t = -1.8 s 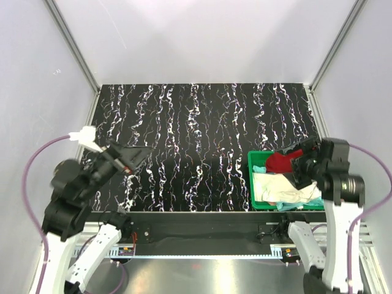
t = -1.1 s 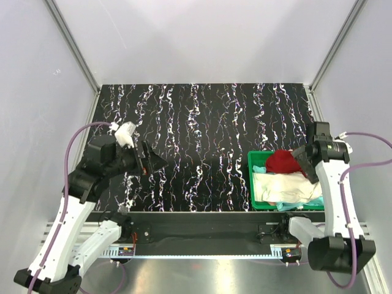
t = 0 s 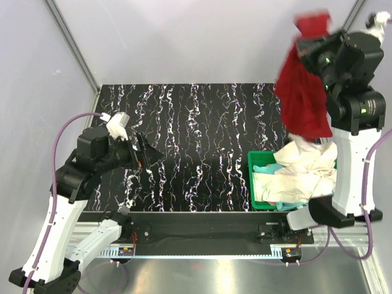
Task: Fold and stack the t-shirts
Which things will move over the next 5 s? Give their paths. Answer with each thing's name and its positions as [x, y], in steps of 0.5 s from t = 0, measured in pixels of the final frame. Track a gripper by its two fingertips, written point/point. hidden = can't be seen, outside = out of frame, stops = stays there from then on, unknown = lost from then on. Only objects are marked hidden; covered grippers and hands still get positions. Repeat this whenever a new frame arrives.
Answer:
red t-shirt: [305, 85] [184, 163] [181, 161] [181, 160] [181, 160] [181, 160] [171, 97] [172, 109] [175, 144] stops
robot's left gripper: [145, 154]/[163, 154] [117, 160]/[136, 154] [142, 171]/[156, 163] [152, 163]/[170, 158] [154, 172]/[170, 170] [160, 169]/[160, 169] [114, 88]/[114, 88] [105, 153]/[114, 146] [124, 164]/[140, 154] [157, 139]/[171, 134] [159, 141]/[172, 138]
robot's right gripper: [301, 42]/[301, 42] [185, 149]/[204, 154] [217, 151]/[224, 152] [206, 133]/[220, 137] [204, 140]/[212, 143] [210, 143]/[210, 143] [216, 79]/[216, 79] [227, 89]/[228, 90] [223, 148]/[233, 152] [227, 134]/[235, 139] [238, 131]/[247, 136]

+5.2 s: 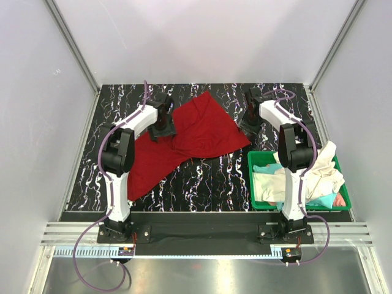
red t-shirt: [175, 144] [175, 144] [173, 136] [169, 113] [166, 91] [176, 109] [167, 109] [177, 146] [177, 155] stops
robot's left gripper: [158, 142]/[170, 139] [161, 142]/[166, 141] [158, 133]/[158, 133] [121, 57]/[121, 57] [127, 84]/[127, 84] [107, 65]/[107, 65] [104, 74]/[104, 74] [147, 184]/[147, 184] [154, 169]/[157, 168] [144, 162]/[151, 159] [145, 165]/[151, 163]
robot's right gripper: [241, 133]/[249, 138] [245, 139]/[251, 143] [247, 138]/[247, 138] [231, 69]/[231, 69] [243, 90]/[243, 90] [237, 59]/[237, 59] [242, 67]/[242, 67] [243, 159]/[243, 159] [247, 156]/[247, 156] [252, 150]/[252, 150] [251, 151]/[251, 151]

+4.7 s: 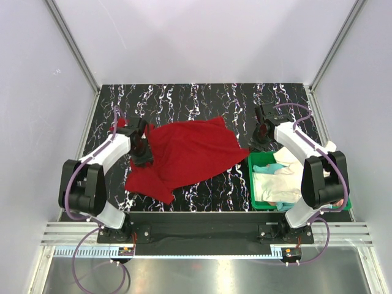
red t-shirt: [179, 156] [179, 156] [179, 156] [179, 156] [179, 156] [179, 156] [178, 156] [175, 146] [167, 126] [156, 110] [182, 141]
robot's left gripper: [145, 166]/[151, 164] [145, 165]/[150, 164] [140, 168]/[147, 166] [139, 168]/[146, 167] [142, 171]/[149, 170] [145, 173]/[151, 171] [146, 174]/[146, 173] [136, 144]/[136, 144] [106, 86]/[106, 86] [18, 45]/[18, 45] outside
robot's right gripper: [251, 151]/[251, 151] [251, 151]/[251, 151] [250, 151]/[250, 151] [249, 152]/[249, 152] [249, 153]/[249, 153] [248, 152]/[248, 152] [247, 153]/[247, 153] [246, 146]/[246, 146] [246, 94]/[246, 94] [261, 46]/[261, 46] [296, 42]/[296, 42]

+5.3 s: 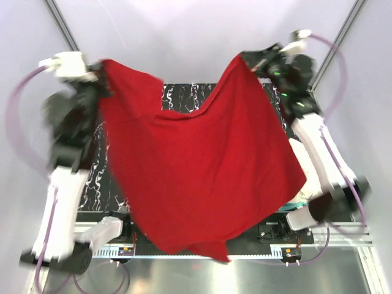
red t-shirt: [199, 160] [191, 151] [186, 140] [187, 140] [187, 140] [187, 140] [179, 141] [170, 142] stops
robot's left gripper: [101, 62]/[101, 62] [120, 99]/[120, 99] [124, 87]/[124, 87] [115, 91]/[124, 88] [124, 103]/[136, 99] [142, 149]/[152, 142] [121, 155]/[130, 144] [106, 147]/[119, 136] [115, 175]/[125, 164] [120, 170]/[130, 159] [122, 156]/[132, 145]
robot's right gripper: [244, 53]/[244, 53] [222, 72]/[222, 72] [229, 76]/[229, 76] [234, 69]/[236, 73] [232, 82]/[239, 88] [219, 119]/[229, 124] [228, 118]/[239, 123] [231, 124]/[240, 128] [240, 136]/[246, 139] [243, 139]/[249, 142] [239, 132]/[245, 136]

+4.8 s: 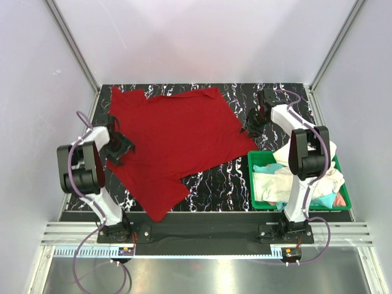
red t-shirt: [170, 142] [167, 137] [166, 137] [166, 137] [166, 137] [166, 138] [166, 139] [166, 139] [165, 140] [165, 139] [164, 130]
robot's left gripper: [123, 164]/[133, 154] [115, 149]/[126, 138] [106, 172]/[112, 164] [117, 194]/[123, 184] [123, 185]/[125, 181] [125, 187]/[125, 187] [122, 190]/[122, 190] [118, 184]/[118, 184] [116, 187]/[116, 187] [112, 183]/[112, 183] [110, 160]/[110, 160]
robot's right gripper: [240, 133]/[247, 137] [238, 128]/[244, 132] [240, 140]/[247, 143] [239, 139]/[245, 142] [240, 144]/[245, 147] [242, 146]/[248, 149] [244, 148]/[251, 151] [247, 150]/[247, 150] [248, 150]/[248, 150] [248, 149]/[248, 149] [241, 127]/[241, 127]

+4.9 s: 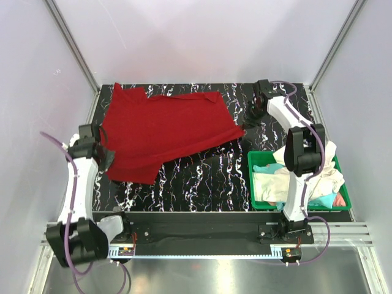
robot's left gripper: [111, 163]/[111, 163] [110, 142]/[110, 142] [111, 137]/[111, 137] [98, 139]/[110, 130] [101, 165]/[105, 162] [106, 172]/[109, 169] [104, 174]/[107, 170] [104, 175]/[108, 172] [122, 162]/[129, 156] [150, 156]/[158, 155] [144, 161]/[151, 161]
robot's right gripper: [242, 129]/[242, 129] [236, 121]/[236, 121] [235, 121]/[235, 121] [232, 114]/[239, 117] [236, 132]/[242, 135] [232, 135]/[238, 138] [231, 132]/[237, 136] [239, 138]/[239, 138] [242, 153]/[249, 156] [231, 145]/[237, 146] [229, 143]/[235, 144]

